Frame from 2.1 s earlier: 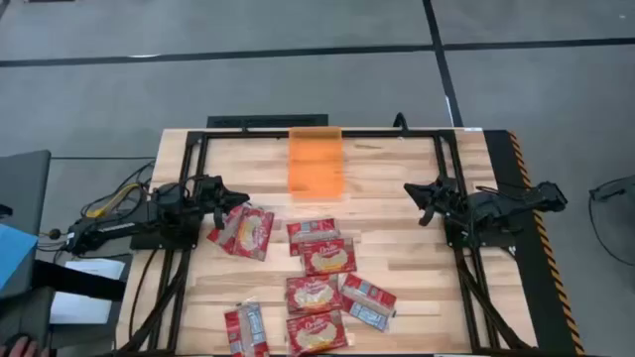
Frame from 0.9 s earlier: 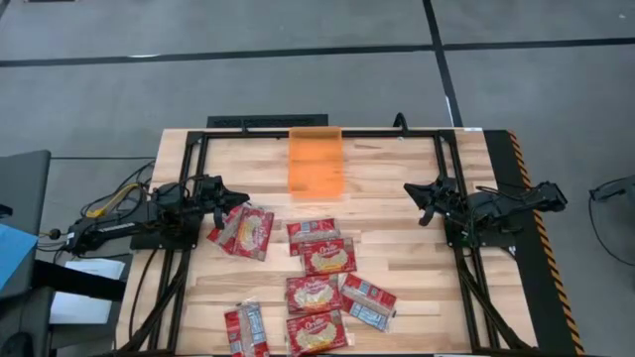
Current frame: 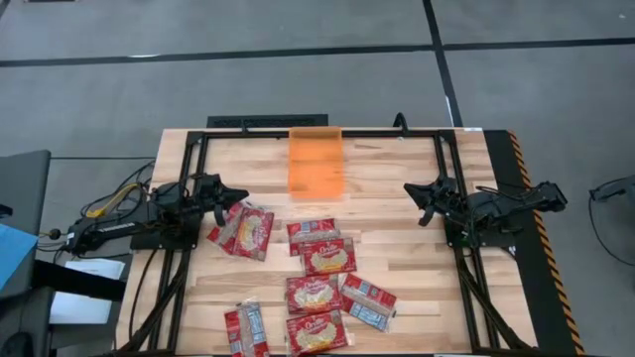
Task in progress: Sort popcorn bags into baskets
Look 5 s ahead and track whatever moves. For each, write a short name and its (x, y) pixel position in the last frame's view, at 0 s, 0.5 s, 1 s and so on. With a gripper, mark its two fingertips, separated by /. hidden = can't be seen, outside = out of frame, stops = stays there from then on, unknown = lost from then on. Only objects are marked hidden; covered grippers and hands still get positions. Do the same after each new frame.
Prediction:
red popcorn bag: (328, 257) (328, 257) (328, 257) (328, 257) (328, 257) (328, 257) (328, 257) (328, 257) (329, 257) (329, 257) (325, 241)
robot's left gripper: (248, 193)/(248, 194) (246, 185)/(246, 186) (232, 165)/(228, 167) (255, 183)/(265, 187) (241, 213)/(260, 221) (255, 212)/(271, 216) (255, 210)/(270, 216) (254, 217)/(265, 229) (253, 215)/(263, 229) (253, 209)/(264, 223) (253, 205)/(264, 220)
robot's right gripper: (404, 185)/(405, 183) (405, 183)/(406, 181) (415, 172)/(416, 170) (428, 161)/(433, 151) (418, 172)/(425, 161) (407, 179)/(413, 163) (376, 184)/(383, 164) (351, 224)/(359, 208) (340, 251)/(343, 234) (346, 253)/(346, 242) (346, 241)/(346, 240)

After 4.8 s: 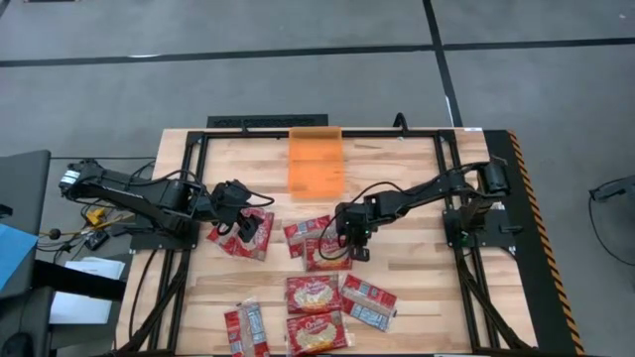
red popcorn bag: (327, 254) (319, 215) (319, 153) stops
red and blue popcorn bag: (368, 302) (368, 302) (368, 302) (368, 302) (368, 302) (368, 302) (368, 302) (368, 302) (368, 295) (367, 283) (364, 262)
robot's right gripper: (347, 244)/(347, 243) (343, 213)/(343, 213) (342, 158)/(342, 157) (337, 146)/(337, 146) (336, 144)/(336, 141) (334, 129)/(337, 113) (356, 199)/(358, 185) (376, 288)/(382, 274) (378, 308)/(383, 292) (380, 298)/(380, 297) (384, 258)/(384, 258)

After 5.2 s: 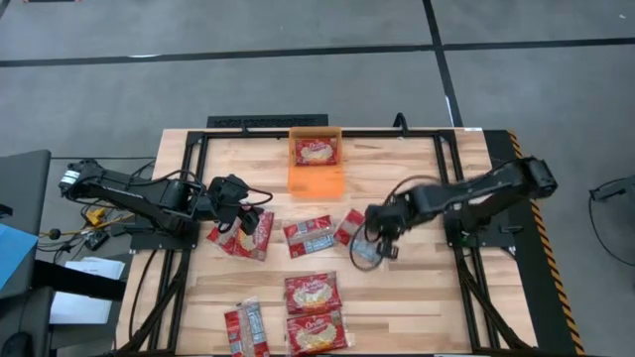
red and blue popcorn bag: (360, 237) (327, 165) (313, 155) (316, 168) (317, 178) stops
red and blue popcorn bag: (311, 236) (311, 236) (311, 236) (311, 236) (311, 236) (311, 236) (310, 236) (310, 235) (310, 234) (314, 226) (316, 207)
robot's right gripper: (379, 232)/(379, 232) (345, 162)/(345, 162) (324, 146)/(324, 146) (329, 159)/(329, 158) (329, 168)/(325, 160) (324, 198)/(321, 185) (324, 250)/(318, 236) (324, 255)/(320, 241) (325, 244)/(324, 235) (326, 243)/(326, 243) (334, 184)/(334, 184)

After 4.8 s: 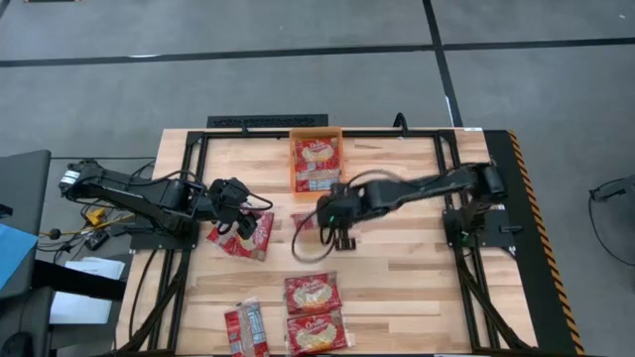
red and blue popcorn bag: (316, 220) (316, 192) (316, 165) (316, 153) stops
red popcorn bag: (253, 233) (253, 233) (253, 233) (253, 233) (253, 233) (253, 233) (255, 234) (260, 234) (273, 230) (288, 210) (290, 186)
red and blue popcorn bag: (233, 227) (233, 227) (233, 227) (233, 227) (233, 227) (233, 227) (234, 227) (238, 228) (252, 232) (264, 235) (269, 236)
robot's left gripper: (250, 200)/(262, 215) (250, 198)/(263, 212) (247, 193)/(262, 207) (247, 191)/(262, 205) (248, 198)/(261, 212) (228, 219)/(244, 228) (235, 235)/(251, 239) (244, 239)/(249, 240) (267, 236)/(267, 236) (280, 222)/(280, 222) (276, 191)/(276, 191)
robot's right gripper: (330, 220)/(330, 219) (332, 157)/(332, 156) (328, 148)/(328, 148) (323, 154)/(323, 149) (317, 163)/(318, 147) (324, 203)/(324, 185) (325, 228)/(325, 209) (325, 235)/(327, 216) (319, 235)/(329, 217) (320, 214)/(333, 198) (326, 190)/(341, 179)

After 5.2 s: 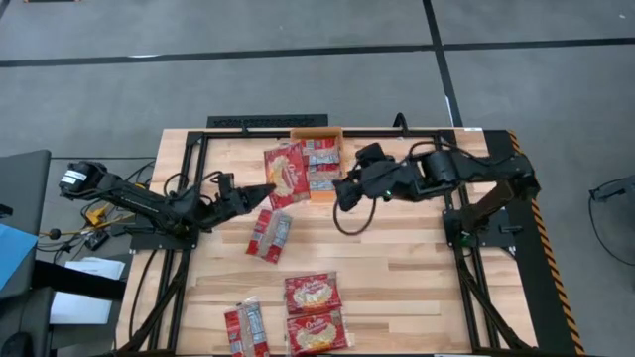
red popcorn bag: (287, 176) (286, 174) (285, 174) (297, 161) (317, 140) (319, 158) (319, 176) stops
robot's left gripper: (274, 184)/(274, 184) (273, 183)/(273, 183) (273, 183)/(273, 183) (276, 186)/(276, 186) (280, 197)/(281, 197) (280, 197)/(281, 197) (279, 196)/(280, 196) (279, 195)/(280, 195) (270, 217)/(274, 219) (275, 226)/(278, 228) (245, 208)/(249, 213)
robot's right gripper: (334, 181)/(349, 172) (303, 171)/(314, 163) (288, 177)/(298, 170) (294, 171)/(295, 170) (333, 128)/(334, 127) (324, 156)/(324, 155) (326, 170)/(325, 169) (325, 172)/(321, 163) (332, 159)/(329, 145) (351, 167)/(350, 153) (386, 181)/(385, 165)

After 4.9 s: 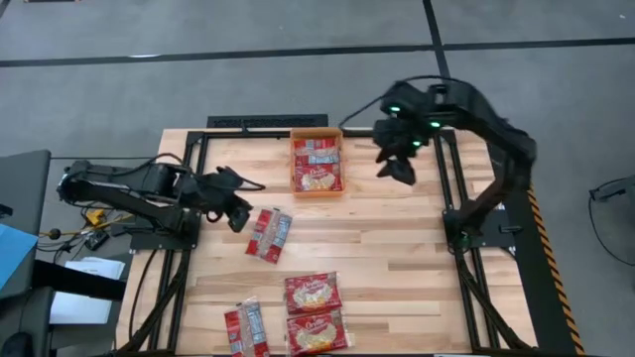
red and blue popcorn bag: (269, 236) (269, 236) (269, 236) (269, 236) (277, 237) (305, 202) (313, 191) (312, 187) (318, 164) (329, 138) (329, 138)
robot's left gripper: (250, 204)/(253, 207) (235, 215)/(249, 221) (248, 229)/(261, 232) (256, 233)/(264, 234) (271, 233)/(271, 233) (295, 201)/(295, 201) (301, 187)/(301, 188) (300, 185)/(300, 185) (298, 182)/(299, 183) (293, 188)/(299, 190) (291, 191)/(297, 193)
robot's right gripper: (378, 178)/(377, 163) (410, 181)/(413, 163) (408, 189)/(412, 171) (399, 205)/(402, 185) (394, 200)/(403, 186) (357, 207)/(367, 197) (333, 192)/(343, 180) (314, 196)/(323, 184) (317, 172)/(318, 170) (346, 132)/(346, 131) (332, 139)/(332, 138)

